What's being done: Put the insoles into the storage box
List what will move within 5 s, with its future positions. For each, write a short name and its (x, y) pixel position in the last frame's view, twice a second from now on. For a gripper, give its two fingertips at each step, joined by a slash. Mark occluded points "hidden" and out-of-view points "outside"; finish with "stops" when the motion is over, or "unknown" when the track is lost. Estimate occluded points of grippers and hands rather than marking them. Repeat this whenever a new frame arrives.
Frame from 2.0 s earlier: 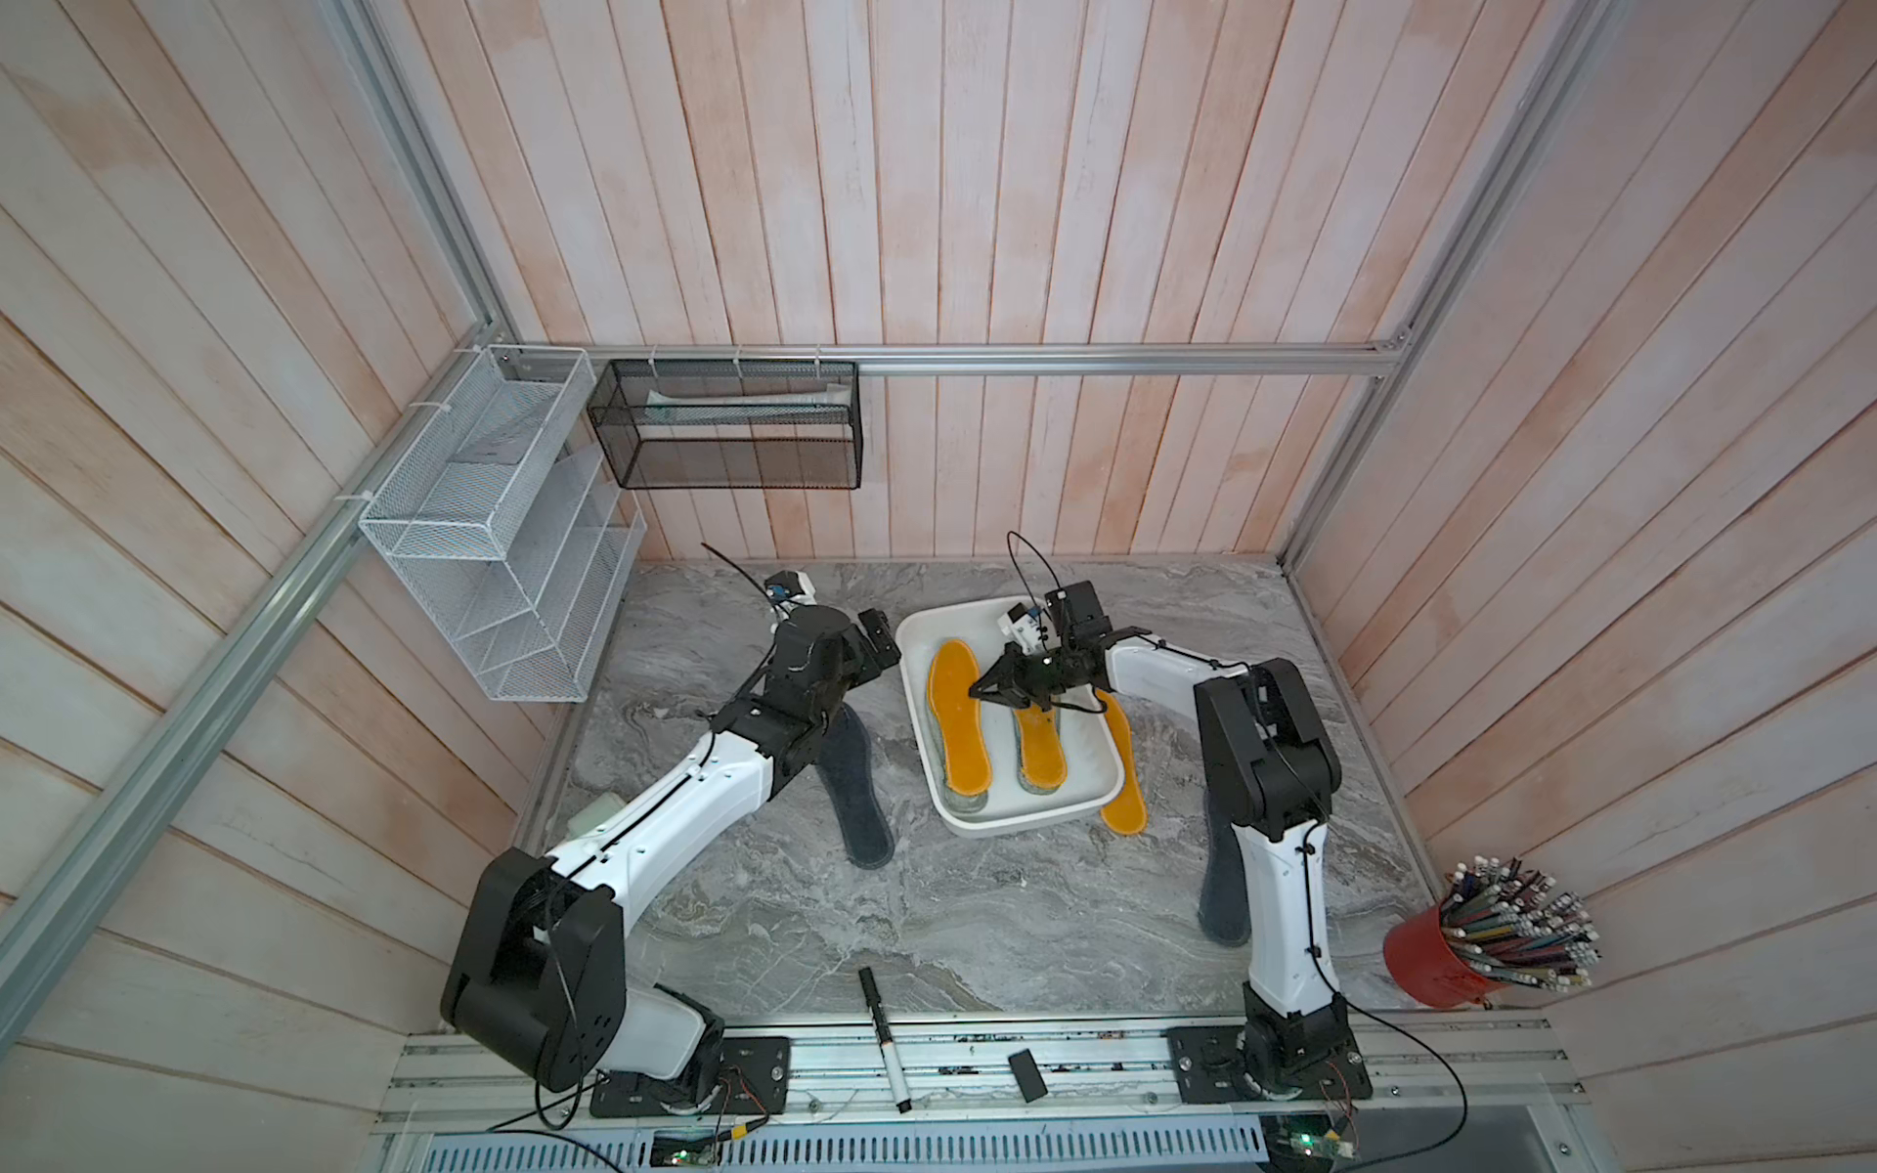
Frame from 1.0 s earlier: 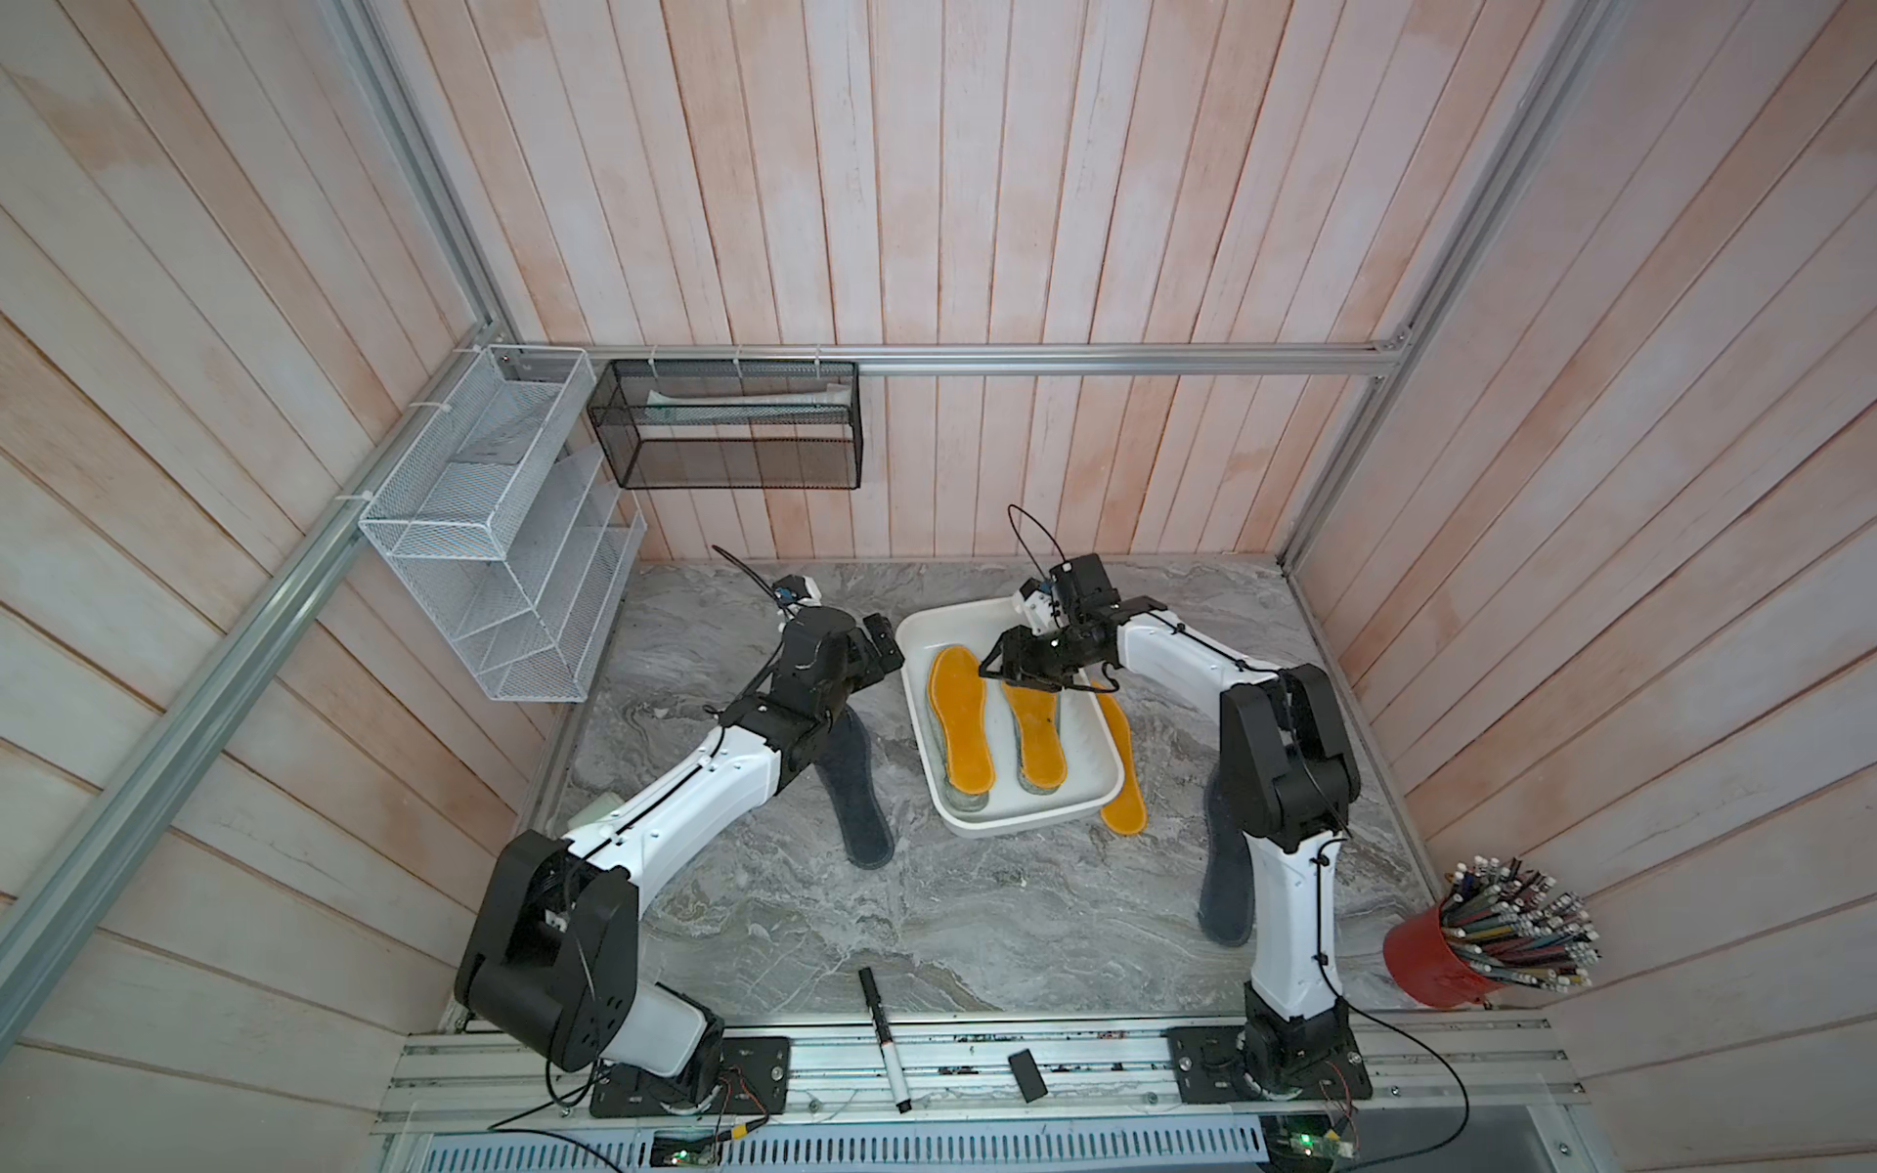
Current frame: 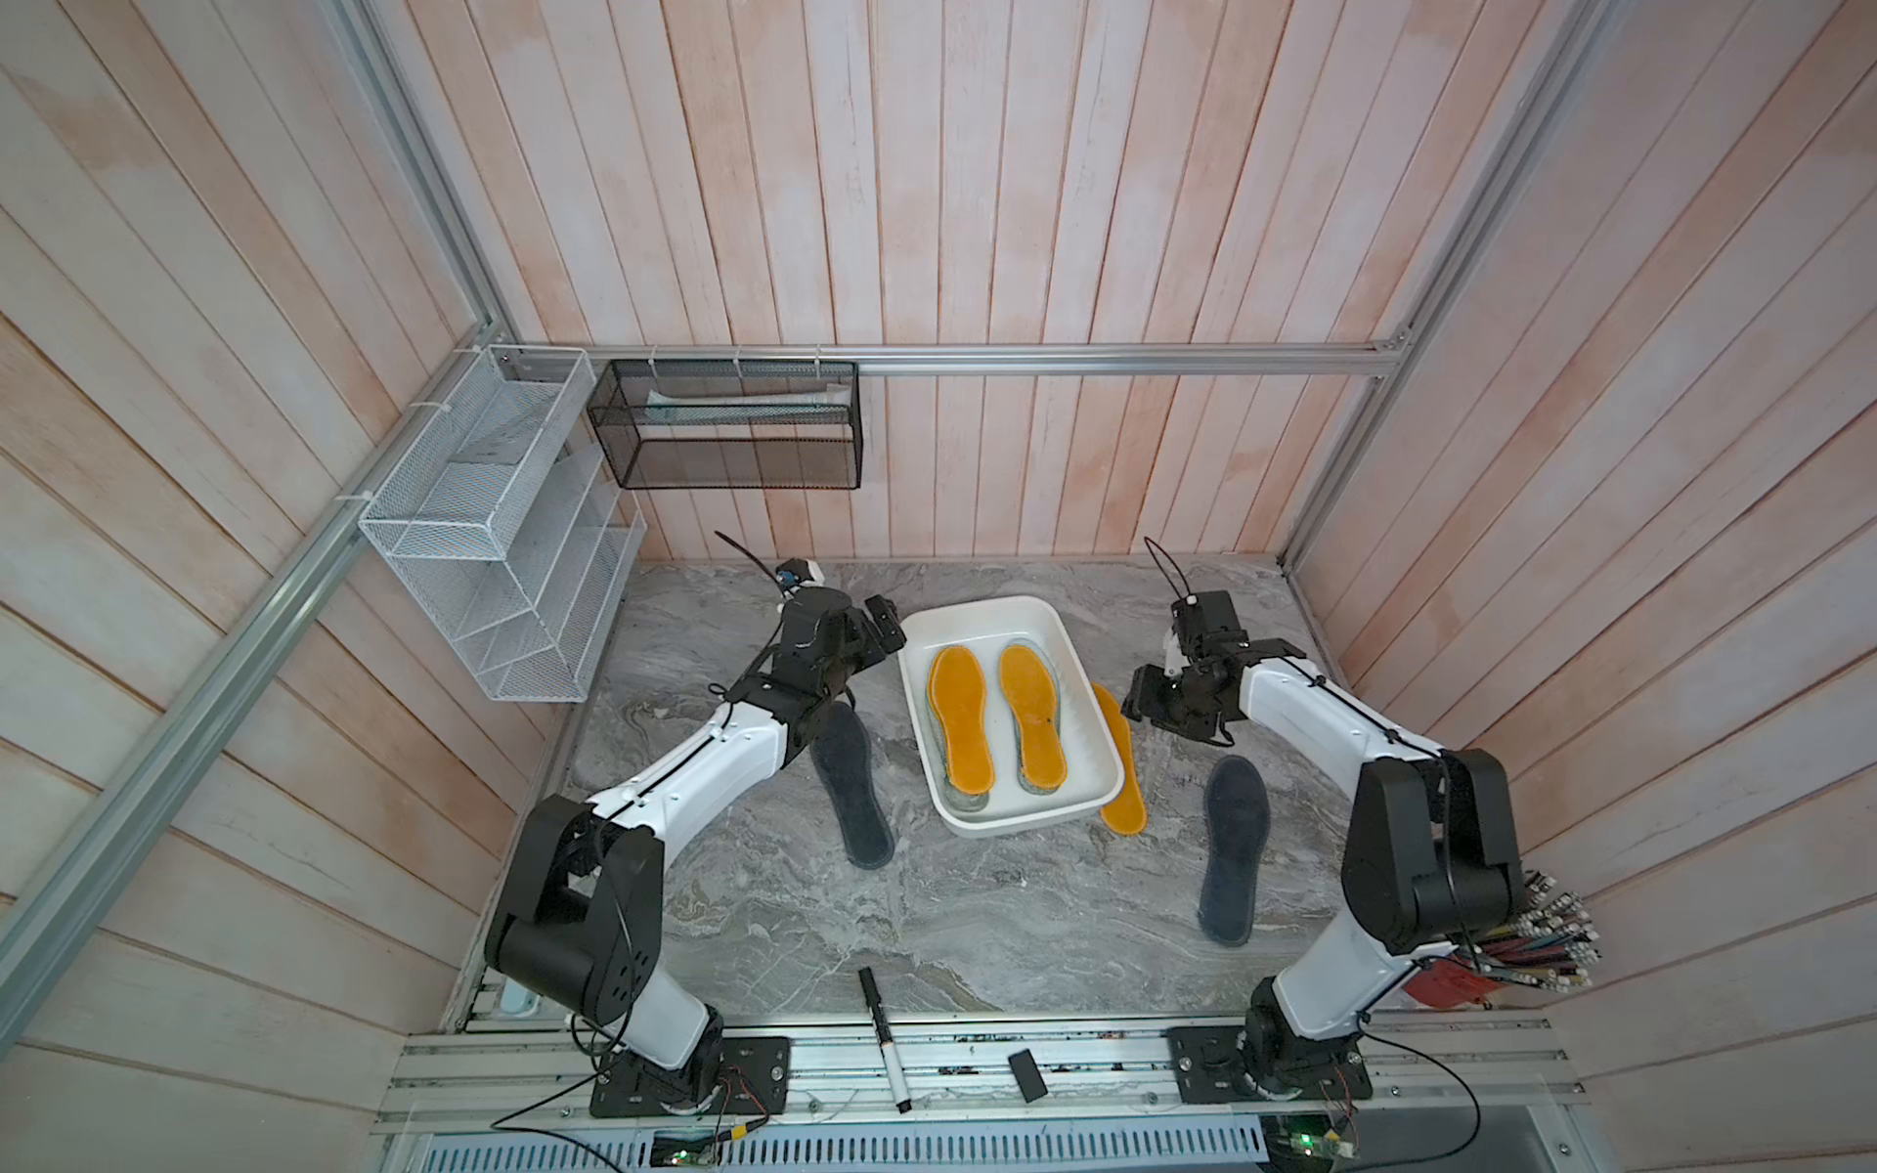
yellow insole: (1115, 760) (1115, 760) (1115, 760) (1115, 760) (1115, 760) (1126, 757) (1132, 754) (1135, 754) (1137, 749) (1138, 723) (1138, 679)
robot's right gripper: (1125, 709)/(1162, 722) (1125, 741)/(1164, 752) (1130, 748)/(1171, 757) (1162, 743)/(1203, 754) (1116, 727)/(1156, 736) (1141, 745)/(1182, 754) (1135, 738)/(1170, 749) (1142, 751)/(1162, 758) (1149, 751)/(1151, 751) (1148, 728)/(1150, 728) (1156, 679)/(1157, 679)

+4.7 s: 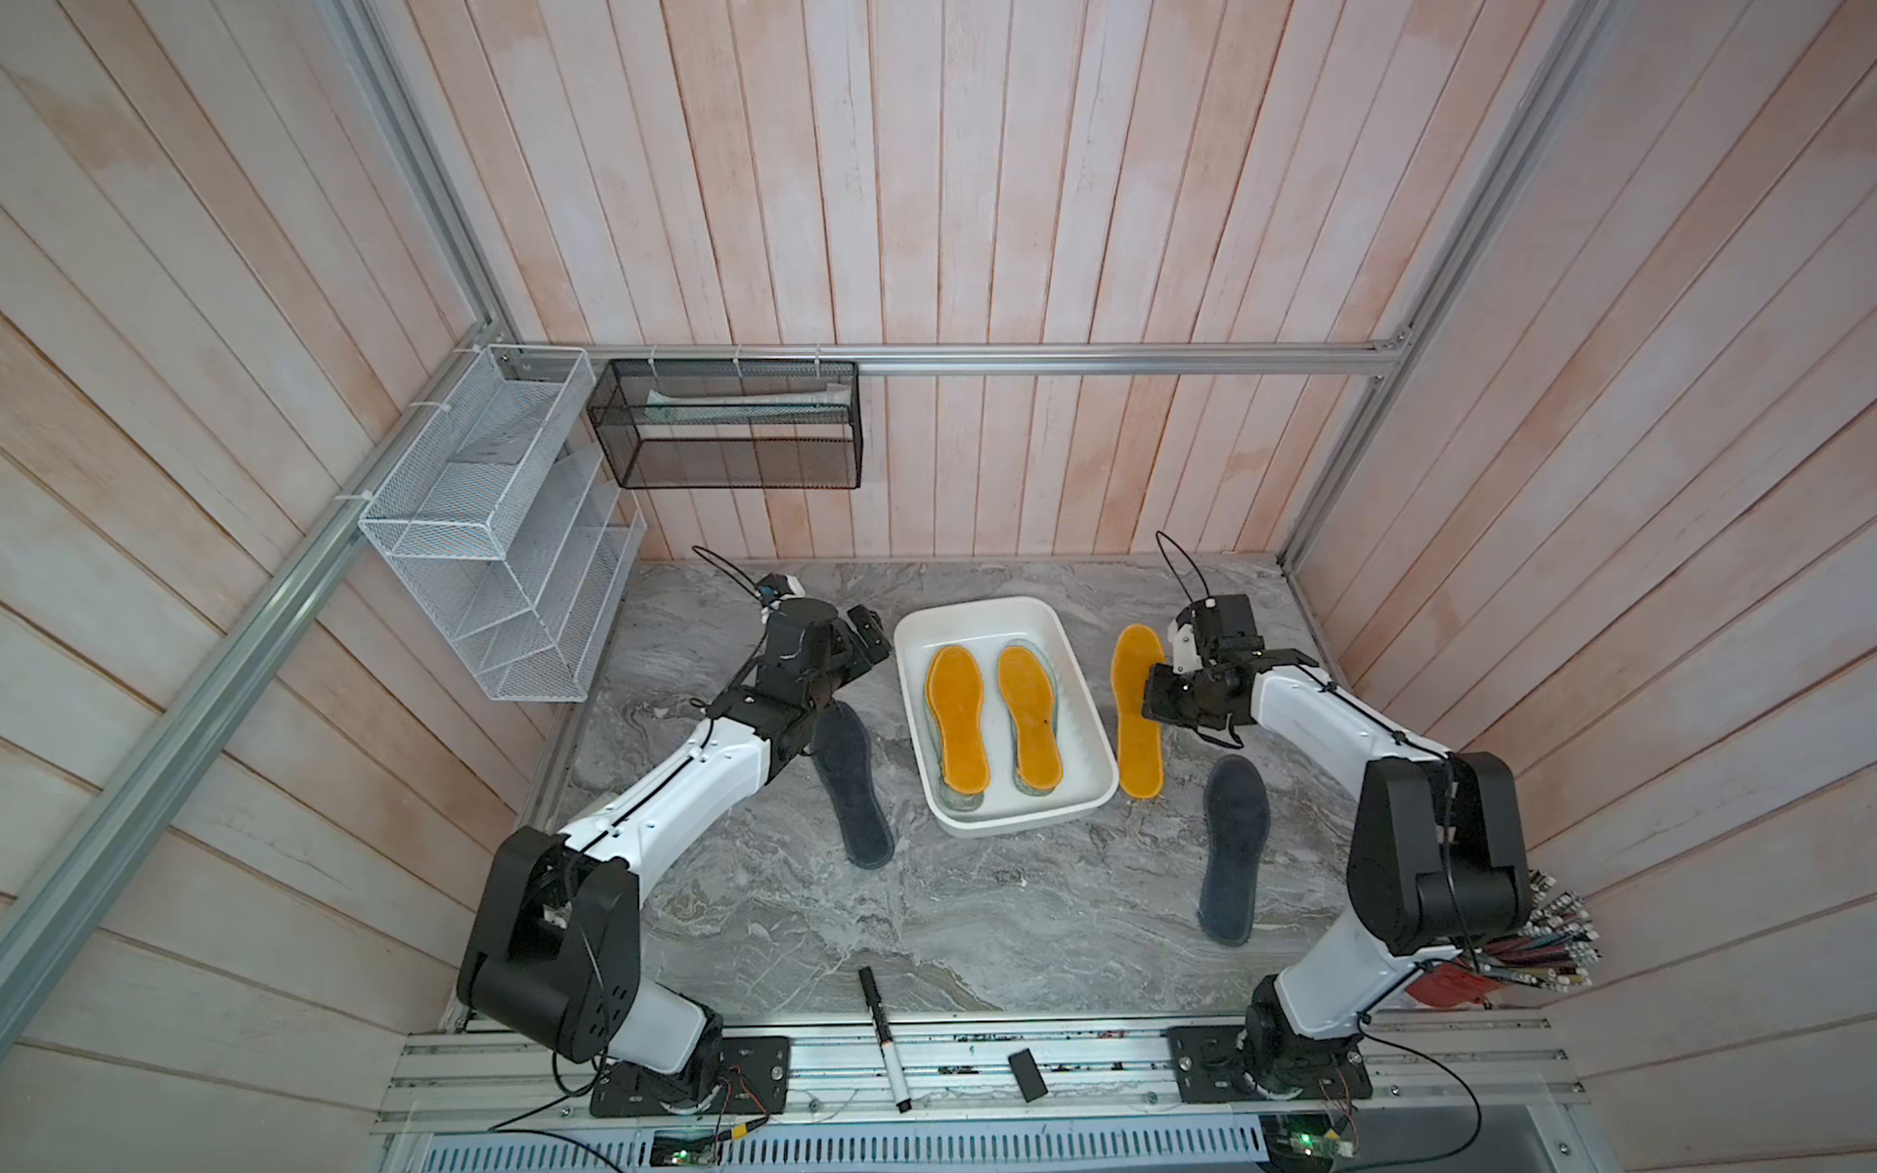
yellow insole: (1138, 707) (1138, 661) (1127, 632) (1075, 670) (1032, 703) stops
robot's left gripper: (819, 653)/(876, 619) (817, 657)/(874, 622) (810, 665)/(867, 629) (809, 669)/(865, 632) (807, 668)/(863, 631) (796, 672)/(852, 634) (793, 671)/(849, 633) (782, 716)/(835, 672) (781, 753)/(836, 708) stops
robot's right gripper: (1151, 706)/(1153, 706) (1154, 662)/(1156, 662) (1136, 620)/(1137, 620) (1042, 676)/(1043, 676) (1044, 699)/(1046, 699) (1046, 706)/(1047, 706) (1040, 702)/(1051, 704) (1034, 692)/(1059, 695) (1041, 676)/(1067, 679) (1042, 692)/(1057, 693) (1046, 697)/(1047, 697)

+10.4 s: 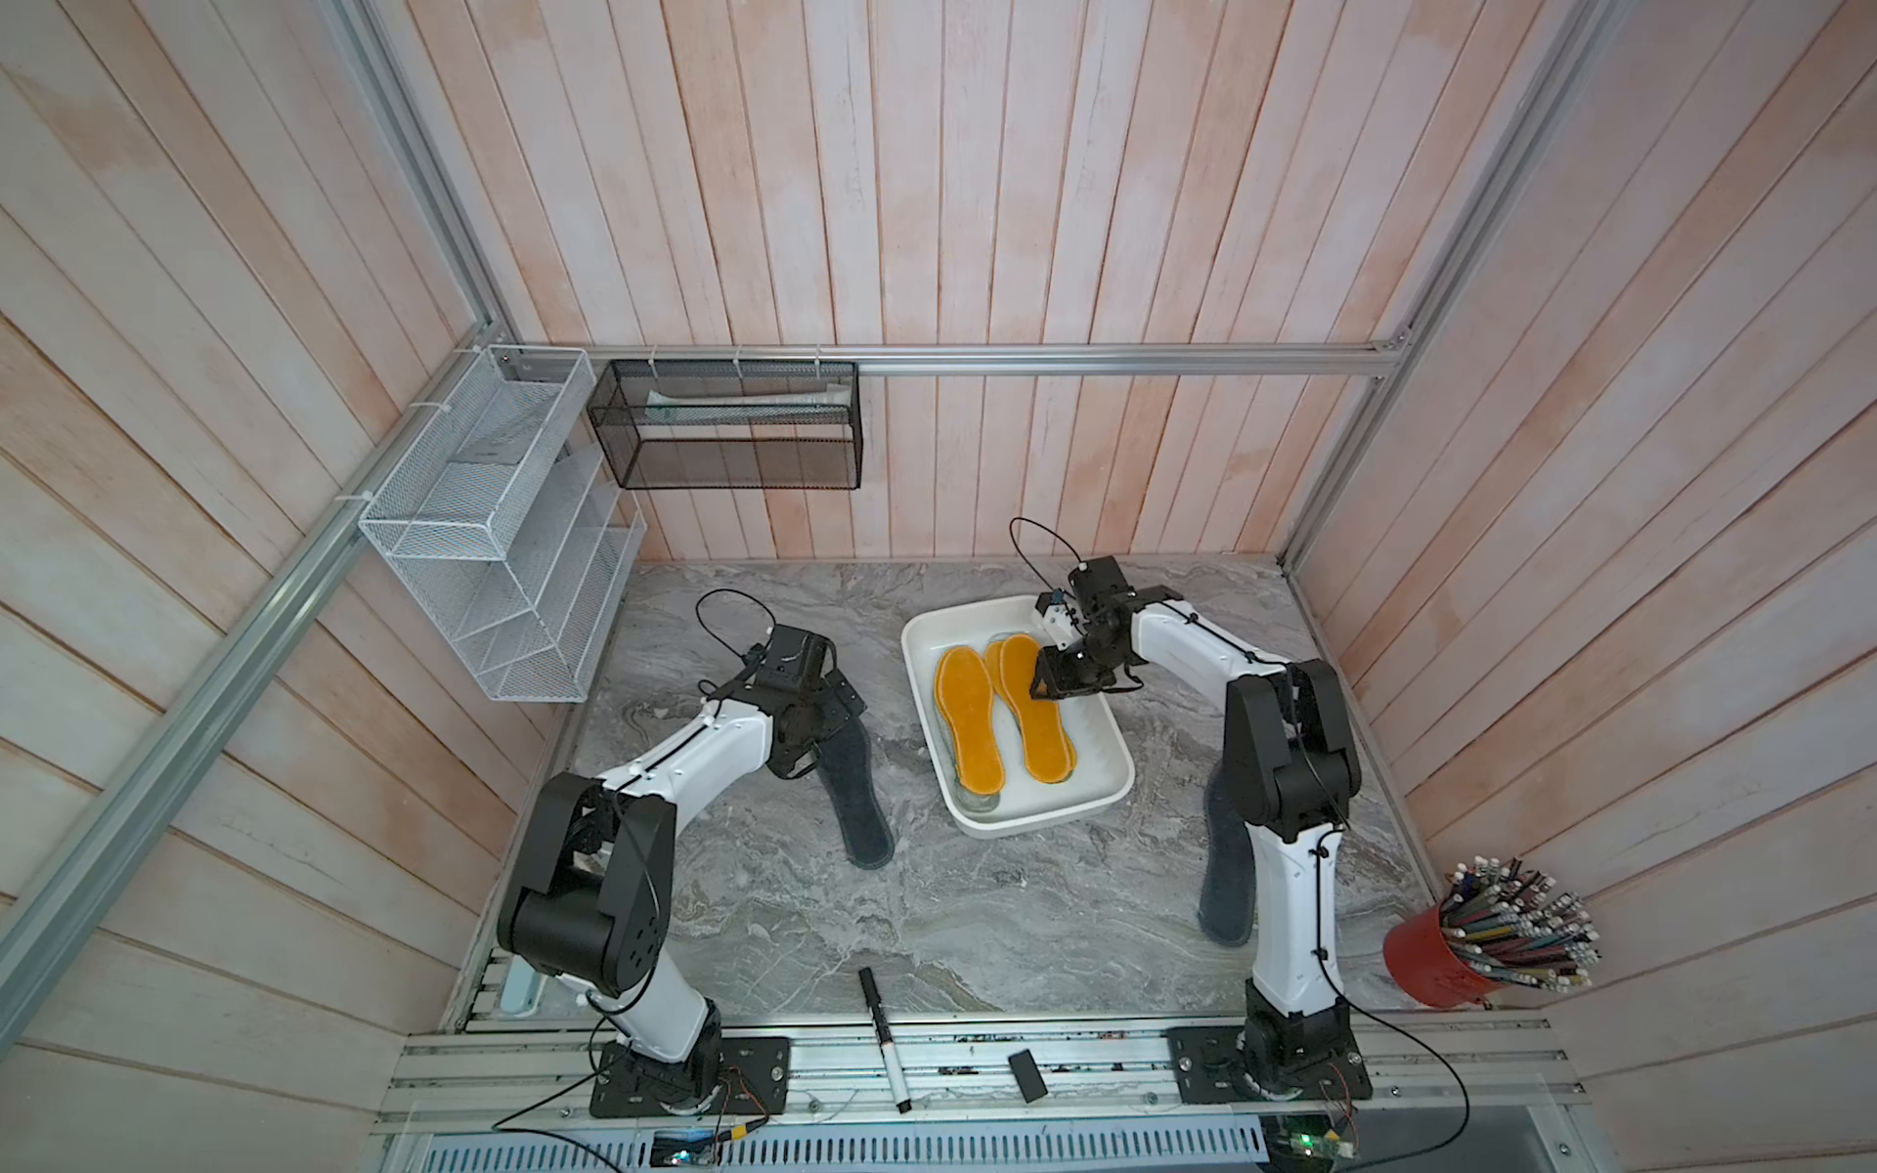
dark grey insole: (850, 783) (850, 783) (850, 783) (852, 783) (853, 783) (856, 780) (856, 775) (853, 758) (836, 718) (906, 628) (959, 604)
robot's left gripper: (797, 746)/(850, 703) (797, 747)/(850, 703) (797, 747)/(850, 703) (797, 778)/(849, 733) (828, 808)/(876, 775) (842, 807)/(874, 788) (844, 806)/(867, 796) (858, 799)/(859, 799) (834, 734)/(835, 734) (916, 654)/(917, 654) (965, 634)/(966, 634)
robot's right gripper: (1032, 694)/(1050, 692) (1029, 691)/(1055, 689) (1030, 674)/(1064, 671) (1044, 627)/(1079, 621) (1038, 654)/(1072, 648) (1040, 652)/(1074, 648) (1038, 652)/(1071, 649) (1038, 651)/(1071, 647) (1030, 631)/(1061, 627) (990, 596)/(1011, 597) (965, 602)/(979, 602)

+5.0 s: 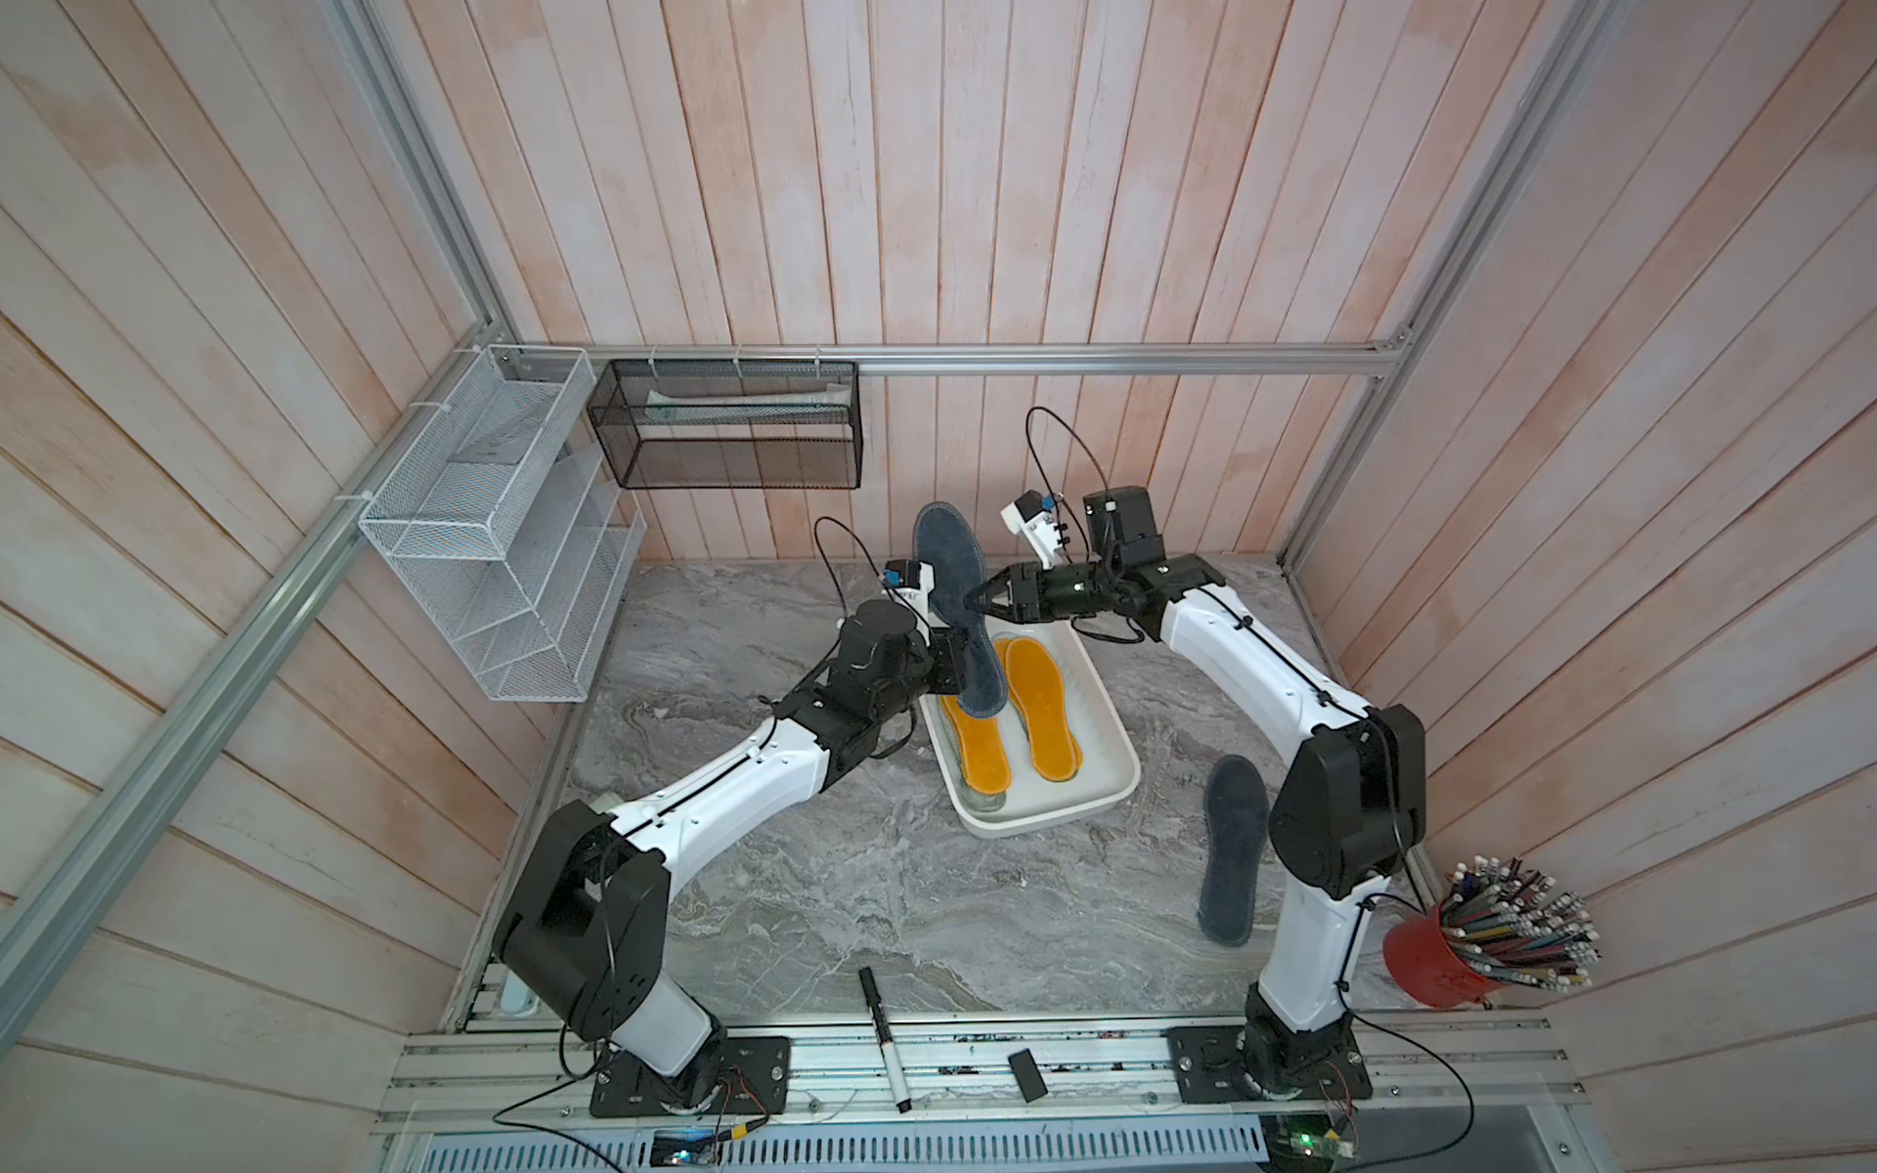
dark grey insole: (959, 604) (966, 620) (983, 656) (984, 688) (980, 698) stops
robot's left gripper: (965, 634)/(966, 634) (949, 643)/(978, 642) (867, 655)/(923, 640) (850, 661)/(911, 638) (848, 666)/(911, 643) (841, 664)/(904, 640) (841, 667)/(905, 643) (842, 669)/(905, 645) (847, 664)/(911, 640) (855, 659)/(917, 636) (861, 645)/(922, 620)
robot's right gripper: (965, 602)/(979, 602) (968, 615)/(969, 615) (990, 642)/(991, 642) (990, 680)/(990, 680) (983, 686)/(983, 687) (979, 692)/(979, 693) (979, 698)/(980, 698) (978, 695)/(986, 700) (980, 690)/(999, 699) (1001, 688)/(1028, 694) (1164, 645)/(1200, 667)

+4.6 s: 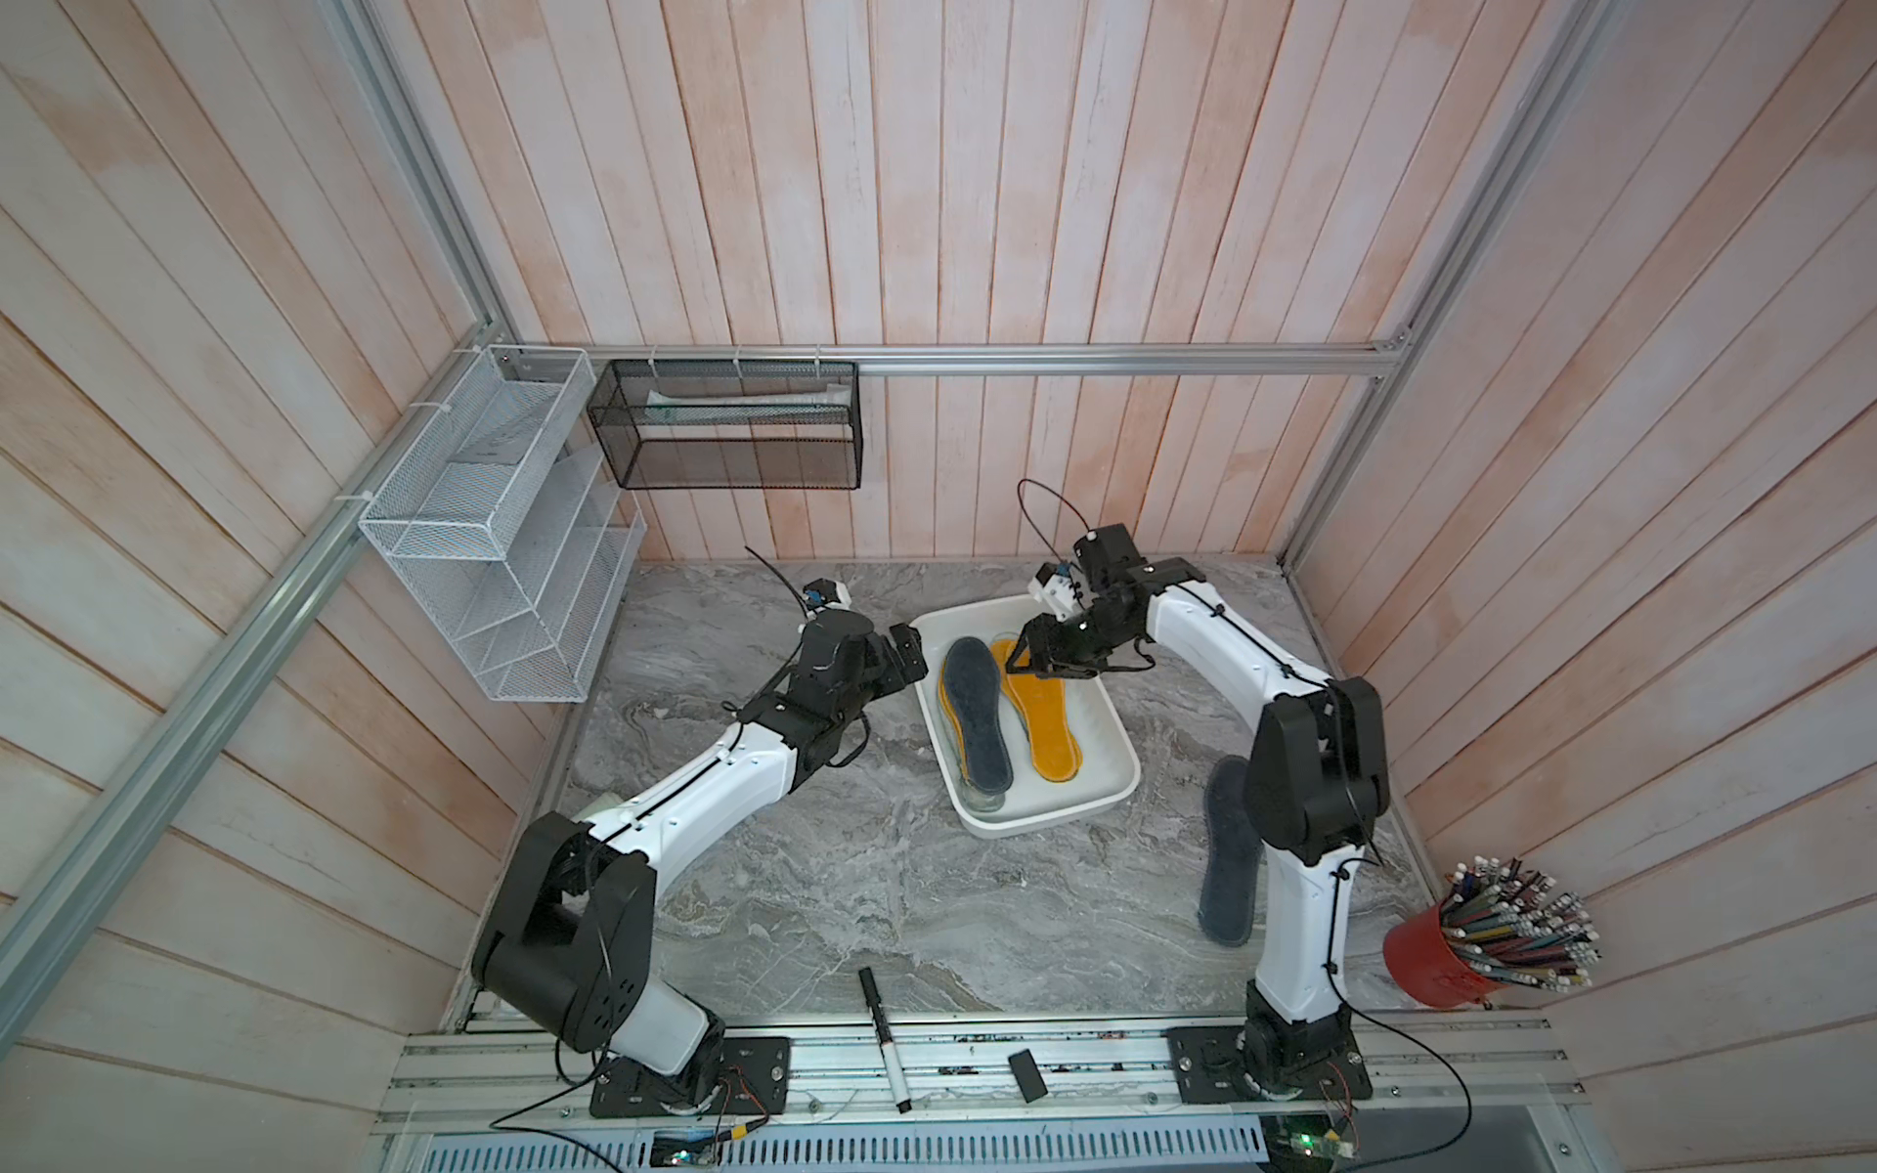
dark grey insole: (1232, 847) (1232, 847) (1232, 847) (1220, 809) (1197, 736) (1194, 727) (1194, 727) (1193, 726) (1187, 717) (1186, 653) (1135, 608)
robot's right gripper: (1008, 668)/(1037, 672) (1193, 680)/(1231, 709) (1202, 793)/(1250, 829) (1176, 800)/(1223, 834) (1152, 704)/(1195, 728) (1187, 719)/(1227, 737) (1189, 722)/(1226, 737) (1190, 730)/(1210, 736) (1199, 730)/(1202, 731) (1198, 690)/(1199, 690) (1128, 570)/(1130, 570)

